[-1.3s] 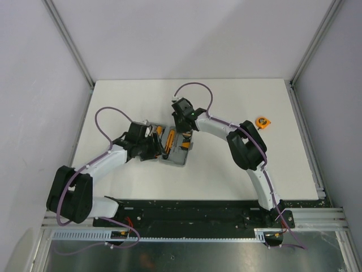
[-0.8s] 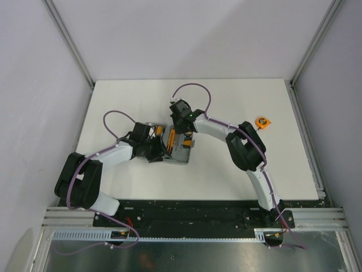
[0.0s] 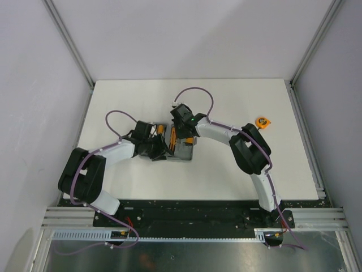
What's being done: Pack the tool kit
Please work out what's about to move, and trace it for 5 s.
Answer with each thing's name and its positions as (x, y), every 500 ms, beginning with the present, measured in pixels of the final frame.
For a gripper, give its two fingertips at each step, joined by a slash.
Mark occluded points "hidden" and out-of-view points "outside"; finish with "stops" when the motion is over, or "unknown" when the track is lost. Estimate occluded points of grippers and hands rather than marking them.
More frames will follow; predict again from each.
robot's left gripper: (166, 157)/(172, 154) (167, 157)/(173, 154) (169, 147)/(170, 147) (173, 147)/(173, 147) (175, 147)/(176, 147) (175, 150)/(176, 149) (169, 126)/(174, 123) (171, 125)/(176, 123) (170, 130)/(173, 129) stops
robot's right gripper: (179, 137)/(179, 137) (179, 140)/(179, 140) (177, 139)/(177, 139) (175, 138)/(175, 138) (174, 138)/(174, 138) (173, 138)/(173, 138) (178, 131)/(182, 131) (176, 143)/(179, 143) (173, 148)/(175, 148) (174, 149)/(175, 149) (176, 145)/(177, 145)

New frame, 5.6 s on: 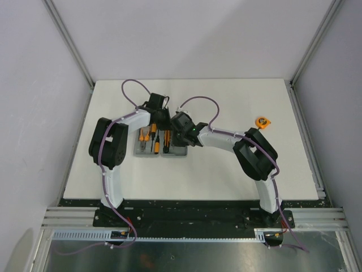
robot's right gripper: (172, 144)/(173, 144) (173, 146)/(173, 146) (171, 146)/(171, 146) (169, 146)/(169, 146) (170, 147)/(170, 147) (171, 145)/(171, 145) (177, 143)/(177, 143) (177, 144)/(182, 144) (177, 141)/(177, 141) (178, 146)/(179, 146) (179, 147)/(179, 147)

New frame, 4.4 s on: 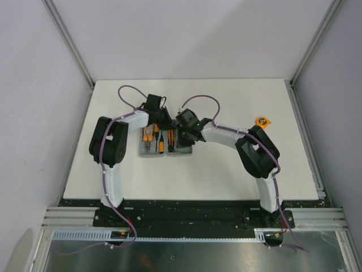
grey tool case: (165, 138) (165, 138) (164, 137) (163, 137) (165, 138) (170, 141) (173, 142) (173, 140) (172, 143) (168, 147) (166, 147)
robot's left gripper: (176, 128)/(176, 128) (176, 128)/(176, 128) (176, 128)/(176, 128) (176, 128)/(176, 128) (176, 128)/(177, 128) (182, 133)/(183, 133) (185, 133)/(185, 133) (185, 132)/(186, 132) (184, 134)/(188, 132) (174, 137)/(189, 132) (161, 126)/(177, 119)
robot's right gripper: (178, 146)/(179, 146) (179, 147)/(179, 147) (177, 148)/(177, 148) (176, 148)/(176, 148) (177, 148)/(177, 148) (185, 152)/(185, 152) (187, 153)/(187, 153) (186, 154)/(186, 154) (188, 148)/(195, 149) (210, 129)/(225, 135) (246, 126)/(261, 137)

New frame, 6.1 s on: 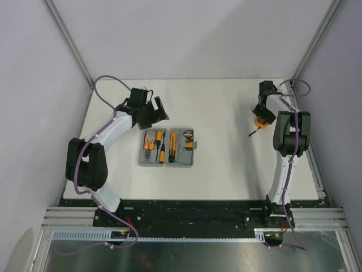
orange tape measure: (261, 122) (246, 129) (232, 135) (217, 142) (216, 147) (216, 147) (216, 147) (212, 153) (213, 155) stops
robot's left gripper: (152, 125)/(167, 118) (152, 128)/(167, 121) (152, 129)/(168, 122) (153, 129)/(168, 122) (153, 129)/(168, 122) (152, 129)/(167, 121) (152, 129)/(167, 121) (149, 132)/(164, 124) (134, 136)/(149, 127) (133, 137)/(147, 127) (131, 138)/(146, 128)
robot's right gripper: (259, 116)/(269, 123) (233, 120)/(242, 123) (213, 126)/(222, 125) (209, 140)/(217, 136) (205, 147)/(215, 140) (205, 136)/(212, 135) (216, 135)/(218, 135) (209, 145)/(211, 145) (204, 145)/(219, 143) (207, 156)/(223, 153) (206, 158)/(221, 155)

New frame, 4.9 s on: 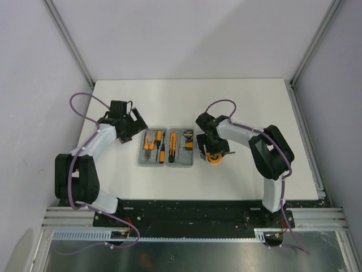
orange tape measure: (214, 156) (211, 154) (180, 140) (170, 152) (181, 154) (185, 155) (187, 158) (188, 157) (189, 154) (190, 150) (192, 149)
robot's left gripper: (131, 138)/(146, 128) (131, 138)/(146, 128) (132, 144)/(145, 133) (131, 144)/(144, 133) (131, 145)/(145, 134) (132, 146)/(145, 135) (134, 151)/(140, 144) stops
robot's right gripper: (206, 159)/(222, 156) (207, 155)/(218, 153) (174, 133)/(184, 129) (162, 152)/(169, 150) (176, 154)/(183, 154) (179, 157)/(189, 155) (180, 159)/(191, 157) (181, 157)/(192, 154) (182, 153)/(193, 150) (183, 149)/(194, 146) (183, 147)/(194, 144)

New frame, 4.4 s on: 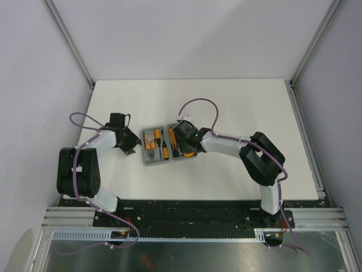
grey tool case: (168, 144) (170, 143) (173, 142) (174, 142) (174, 142) stops
orange tape measure: (189, 151) (192, 149) (194, 148) (195, 147) (195, 147) (197, 147) (196, 147) (196, 147) (198, 147) stops
robot's left gripper: (134, 151)/(140, 145) (134, 151)/(140, 145) (133, 152)/(140, 145) (133, 153)/(141, 144) (133, 153)/(142, 144) (134, 154)/(143, 144) (134, 155)/(146, 143) (140, 160)/(152, 149) (146, 162)/(153, 156) (149, 161)/(155, 155) (152, 162)/(157, 158)
robot's right gripper: (183, 150)/(194, 147) (183, 148)/(194, 145) (187, 146)/(197, 143) (189, 147)/(200, 143) (188, 146)/(201, 141) (192, 147)/(197, 145) (192, 144)/(195, 143) (190, 144)/(197, 142) (193, 146)/(199, 143) (194, 147)/(197, 146) (191, 144)/(193, 143)

